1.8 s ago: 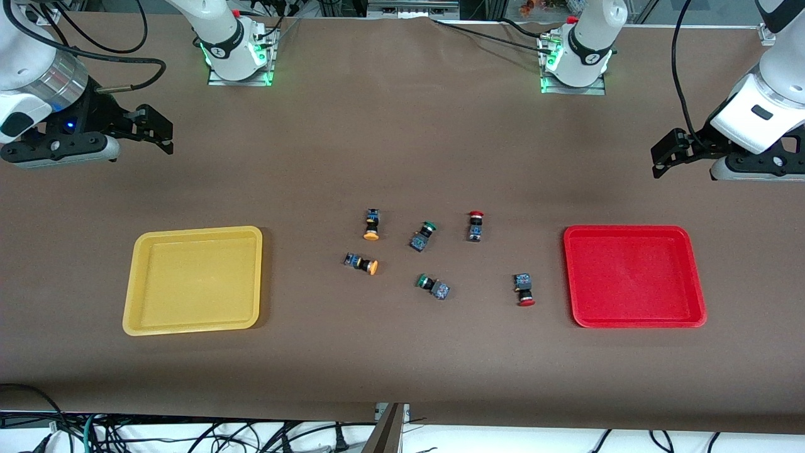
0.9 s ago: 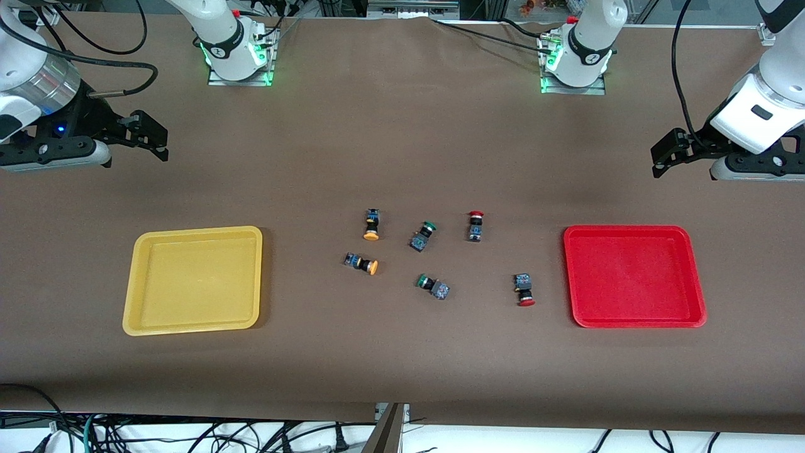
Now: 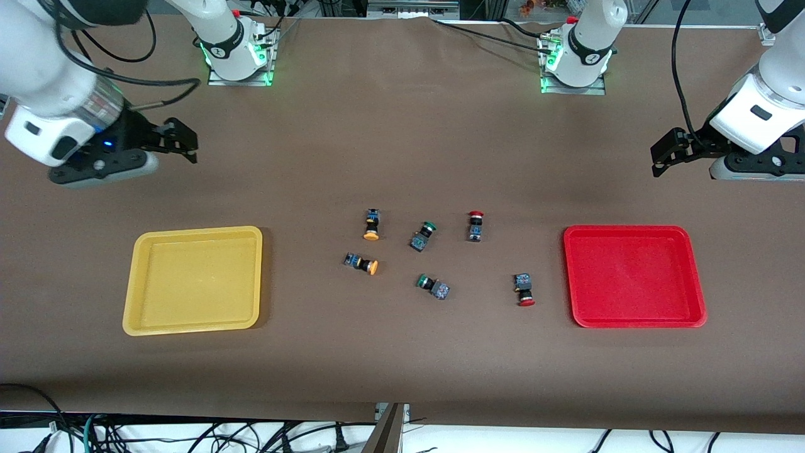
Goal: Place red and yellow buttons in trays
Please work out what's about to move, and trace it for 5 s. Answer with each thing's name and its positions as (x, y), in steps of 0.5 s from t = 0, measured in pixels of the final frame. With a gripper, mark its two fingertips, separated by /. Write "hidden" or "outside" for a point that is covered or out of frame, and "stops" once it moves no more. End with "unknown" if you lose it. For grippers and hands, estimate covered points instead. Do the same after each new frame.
yellow push button: (361, 263) (361, 263) (361, 263) (361, 263) (361, 264) (318, 269) (247, 276) (207, 279) (218, 279) hidden hidden
robot's left gripper: (655, 172)/(708, 174) (654, 167)/(706, 169) (653, 167)/(705, 168) (653, 166)/(705, 168) (652, 166)/(703, 168) (615, 175)/(661, 179) (559, 240)/(599, 245) (530, 286)/(567, 285) (505, 289)/(538, 286) (504, 287)/(537, 284) (510, 287)/(525, 286)
robot's right gripper: (144, 171)/(193, 160) (260, 206)/(298, 187) (314, 248)/(341, 225) (340, 265)/(362, 240) (347, 267)/(363, 250) (323, 273)/(332, 265) (214, 272)/(223, 262) (196, 280)/(205, 272) (200, 286)/(225, 267) (250, 257)/(283, 244) (333, 219)/(368, 215)

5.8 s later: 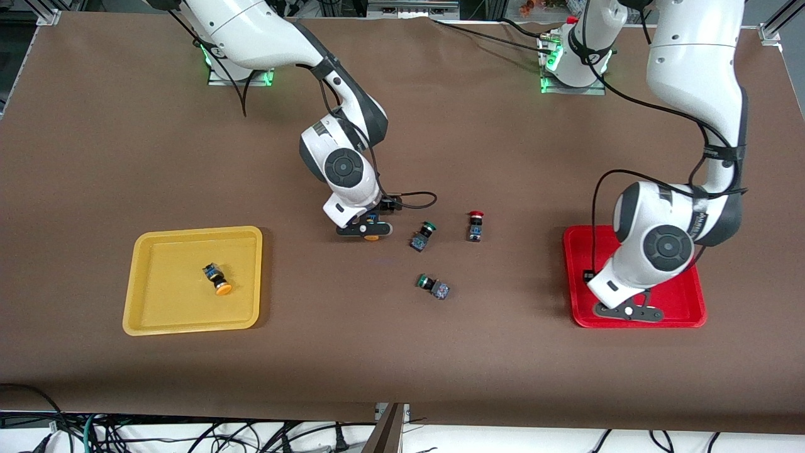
yellow push button: (372, 224) (372, 224) (372, 224) (323, 233) (274, 242) (234, 250) (238, 256) (241, 263) stops
robot's left gripper: (595, 285)/(612, 286) (608, 279)/(624, 281) (606, 278)/(626, 281) (596, 274)/(633, 280) (524, 252)/(561, 257) (466, 230)/(499, 235) (459, 230)/(485, 236) (475, 233)/(486, 236) (561, 250)/(574, 255) (637, 271)/(651, 276) (659, 280)/(677, 288)
robot's right gripper: (358, 210)/(389, 209) (362, 210)/(382, 210) (365, 212)/(376, 212) (326, 218)/(338, 217) (252, 237)/(264, 235) (223, 251)/(235, 248) (233, 251)/(245, 248) (219, 257)/(248, 251) (203, 256)/(241, 248) (175, 205)/(218, 198) (139, 182)/(186, 174)

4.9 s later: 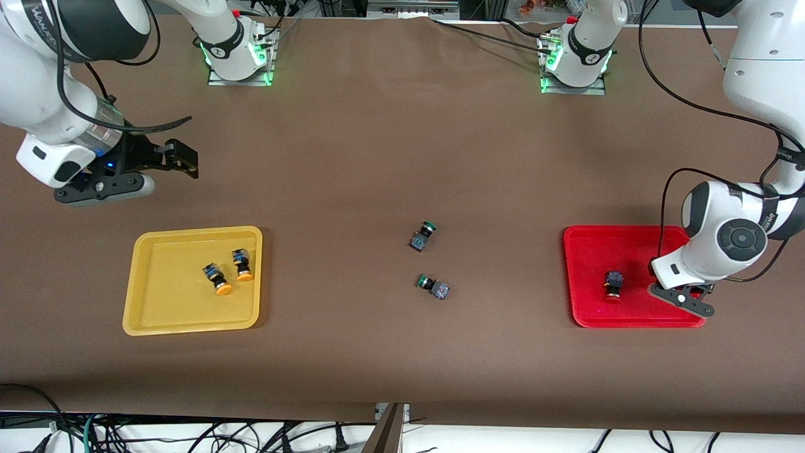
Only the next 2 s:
robot's left gripper: (659, 280)/(673, 286) (655, 274)/(695, 291) (701, 224)/(754, 240) (725, 211)/(785, 219) (701, 198)/(752, 193)
robot's right gripper: (147, 183)/(193, 175) (136, 178)/(184, 170) (130, 171)/(179, 163) (116, 172)/(168, 164) (110, 174)/(162, 167)

